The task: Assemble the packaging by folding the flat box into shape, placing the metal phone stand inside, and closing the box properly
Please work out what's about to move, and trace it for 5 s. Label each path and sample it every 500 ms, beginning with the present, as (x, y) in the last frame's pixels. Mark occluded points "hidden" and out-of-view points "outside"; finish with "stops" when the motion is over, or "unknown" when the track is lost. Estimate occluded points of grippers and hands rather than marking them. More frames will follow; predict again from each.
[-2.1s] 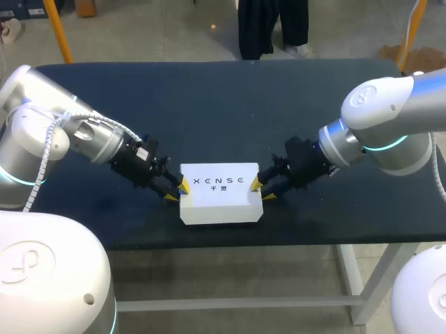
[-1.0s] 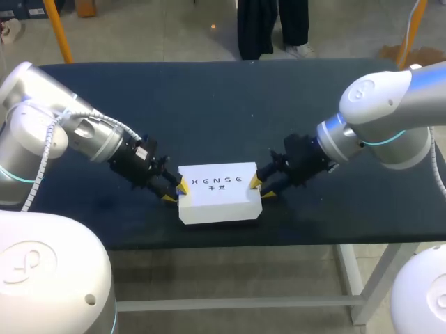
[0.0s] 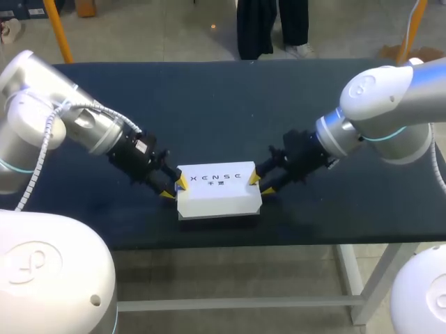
robot's left gripper: (176, 188) (176, 186) (176, 184) (177, 181) (177, 178) (177, 177) (176, 175) (175, 173) (175, 170) (176, 166) (177, 165)
robot's right gripper: (260, 186) (259, 183) (257, 180) (257, 178) (257, 172) (256, 171) (257, 169) (256, 166) (256, 164) (256, 162) (255, 160)

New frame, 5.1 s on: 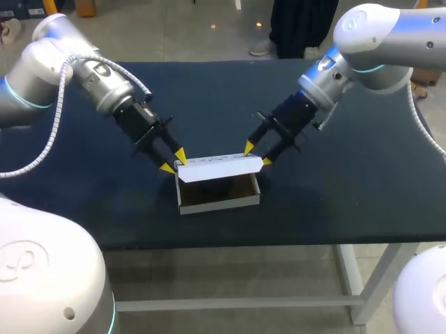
robot's left gripper: (177, 165) (178, 162) (178, 159) (178, 156) (181, 156) (181, 158) (181, 159) (181, 164) (181, 166) (180, 167) (171, 162)

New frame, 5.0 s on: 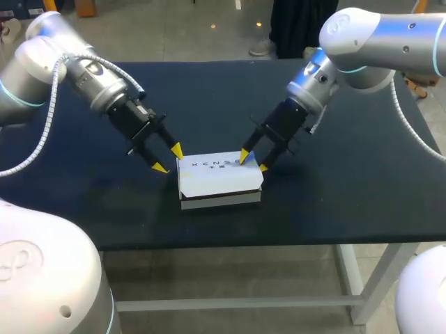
robot's left gripper: (171, 162) (173, 151) (177, 152) (177, 152) (182, 156) (183, 161) (188, 166) (189, 171) (195, 171) (197, 174) (197, 175)

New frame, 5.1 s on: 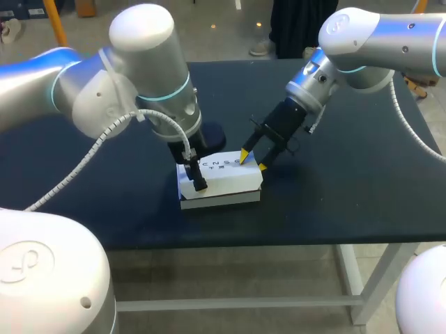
robot's right gripper: (251, 167) (251, 167) (251, 166) (251, 167) (253, 168) (258, 168) (261, 167) (260, 168) (256, 173) stops

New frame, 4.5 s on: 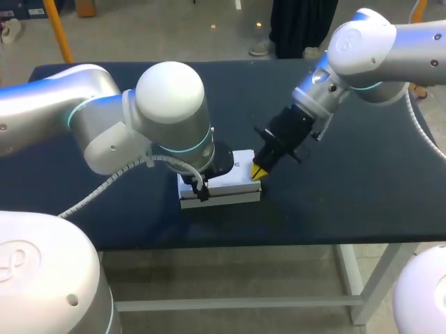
robot's left gripper: (201, 183) (201, 183) (198, 183) (199, 185) (194, 178) (183, 178) (187, 182) (187, 187) stops

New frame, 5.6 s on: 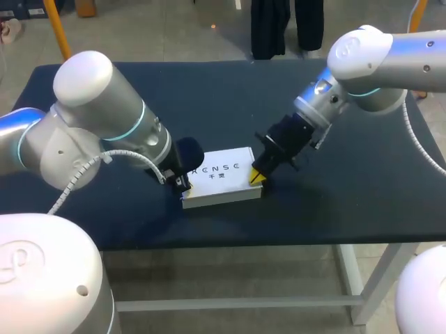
white cardboard box: (220, 178) (219, 178) (219, 178) (219, 178) (219, 178) (219, 178) (219, 178) (218, 176) (217, 166) (214, 149) (213, 136)
robot's left gripper: (188, 186) (191, 179) (192, 174) (209, 195) (217, 209) (222, 210) (223, 213) (222, 204) (218, 190) (216, 170) (210, 144)
robot's right gripper: (255, 180) (268, 152) (275, 151) (295, 142) (319, 135) (327, 132) (337, 125) stops

